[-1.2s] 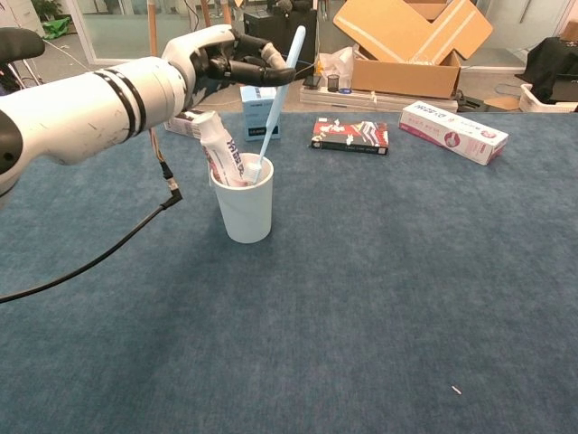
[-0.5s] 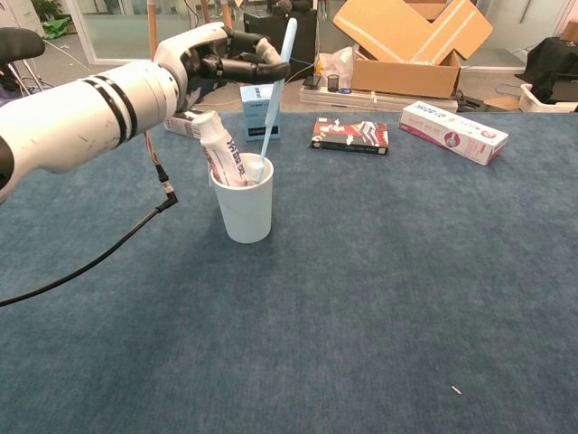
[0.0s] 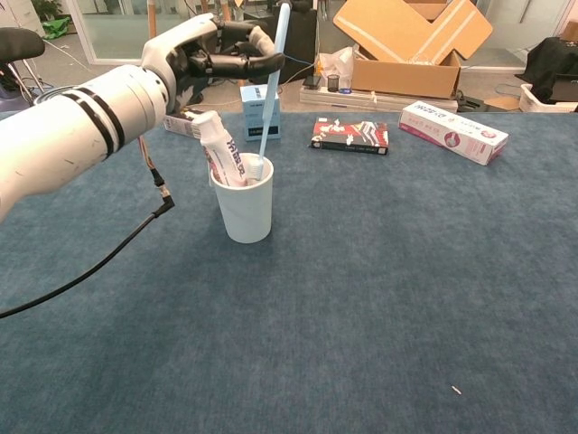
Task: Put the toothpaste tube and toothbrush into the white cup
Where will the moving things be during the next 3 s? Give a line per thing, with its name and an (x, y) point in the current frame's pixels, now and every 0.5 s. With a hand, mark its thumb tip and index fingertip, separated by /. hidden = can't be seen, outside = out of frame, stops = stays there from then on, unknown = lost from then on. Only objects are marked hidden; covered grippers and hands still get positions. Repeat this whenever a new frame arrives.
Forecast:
light blue toothbrush: (270, 95) (263, 90) (261, 102) (260, 129) (255, 155) (250, 163) (250, 163)
left robot hand: (282, 60)/(272, 52) (273, 57)/(263, 50) (271, 71)/(262, 64) (267, 91)/(261, 80) (261, 105)/(259, 82) (243, 108)/(248, 67) (220, 112)/(229, 61)

